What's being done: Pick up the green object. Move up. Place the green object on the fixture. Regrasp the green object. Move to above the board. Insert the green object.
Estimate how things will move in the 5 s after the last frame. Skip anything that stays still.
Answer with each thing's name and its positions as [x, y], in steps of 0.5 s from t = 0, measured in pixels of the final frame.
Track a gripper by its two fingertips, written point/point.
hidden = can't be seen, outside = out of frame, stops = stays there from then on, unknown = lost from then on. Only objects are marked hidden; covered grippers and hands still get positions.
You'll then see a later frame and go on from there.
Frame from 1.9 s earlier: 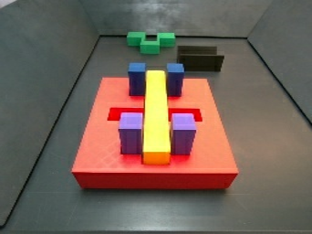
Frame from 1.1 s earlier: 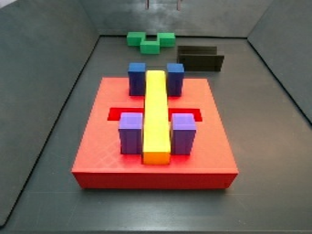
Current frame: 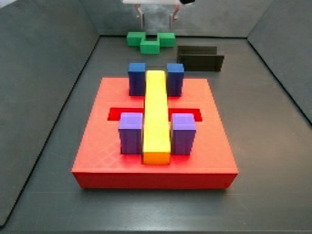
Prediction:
green bridge-shaped block: [151, 42] [151, 42] [151, 42] [151, 42] [152, 42] [152, 42] [155, 42] [154, 40] [154, 31] [155, 20] [156, 9]
gripper: [170, 26]/[144, 26] [167, 36]/[141, 35] [165, 41]/[139, 40] [163, 47]/[138, 46] [158, 48]/[143, 47] [157, 47]/[146, 47] [160, 46]/[149, 46] [160, 46]/[148, 46] [160, 31]/[148, 31] [160, 24]/[148, 24] [160, 4]/[147, 4]

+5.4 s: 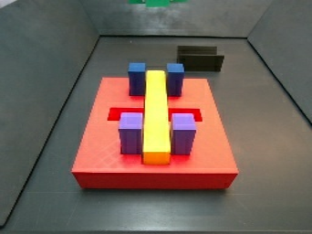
green bridge-shaped block: [157, 0] [167, 1] [180, 3] [193, 4] [204, 6] [215, 11] [218, 20] [215, 32] [212, 41] [211, 45] [209, 46]
gripper: outside outside/[160, 0] outside/[174, 2] outside/[188, 0] outside [228, 0]/[211, 2] [232, 14]/[215, 15] [227, 27]/[211, 29] [222, 40]/[207, 41] [222, 41]/[207, 43] [221, 42]/[206, 43]

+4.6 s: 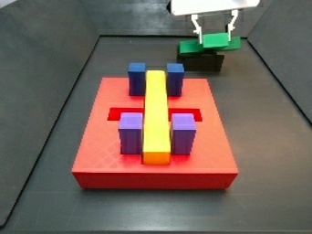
green bridge-shaped block: [211, 44] [209, 46] [207, 45] [204, 48] stops
gripper: [222, 40]/[207, 42] [220, 42]/[206, 44] [218, 42]/[204, 43] [217, 43]/[203, 45] [226, 42]/[194, 46] [231, 20]/[197, 22] [234, 11]/[199, 10] [237, 8]/[200, 6] [234, 3]/[197, 1] outside [236, 7]/[200, 4]

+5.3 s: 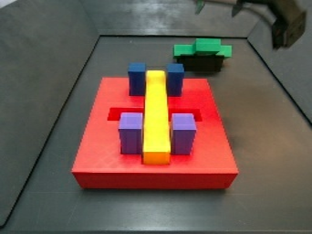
gripper: [232, 13]/[197, 9] [231, 25]/[198, 23] [236, 32]/[204, 31] [232, 38]/[200, 37] [226, 41]/[195, 39] [223, 45]/[192, 44] [222, 48]/[191, 47] [222, 48]/[191, 47] [216, 47]/[198, 46] [212, 47]/[198, 46] [212, 47]/[198, 47]

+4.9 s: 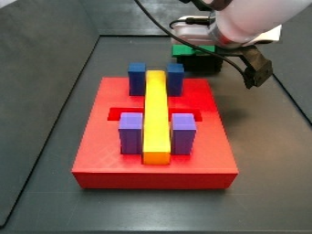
green bridge-shaped block: [201, 49] [204, 34] [207, 22] hidden hidden hidden [162, 0] [161, 2] [179, 9] [188, 24] [184, 44]
gripper: [212, 47]/[198, 47] [212, 45]/[198, 45] [220, 7]/[205, 6] outside outside outside outside outside outside outside [198, 15]/[168, 15]

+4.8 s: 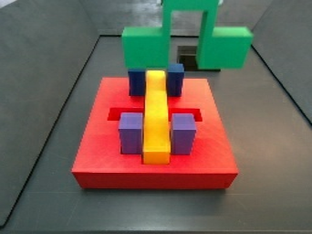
green bridge-shaped block: [187, 36] [179, 56] [175, 66] [163, 77] [159, 81] [169, 82] [172, 78] [159, 73] [155, 73] [156, 78] [154, 81]
gripper: [203, 2]/[172, 2] [194, 32]/[166, 31] [190, 44]/[162, 43] [177, 58]/[151, 57] [173, 61]/[147, 61] [185, 61]/[160, 61] [187, 61]/[161, 61] [174, 51]/[147, 50] [167, 51]/[140, 50] [172, 58]/[145, 57] [166, 61]/[140, 60]

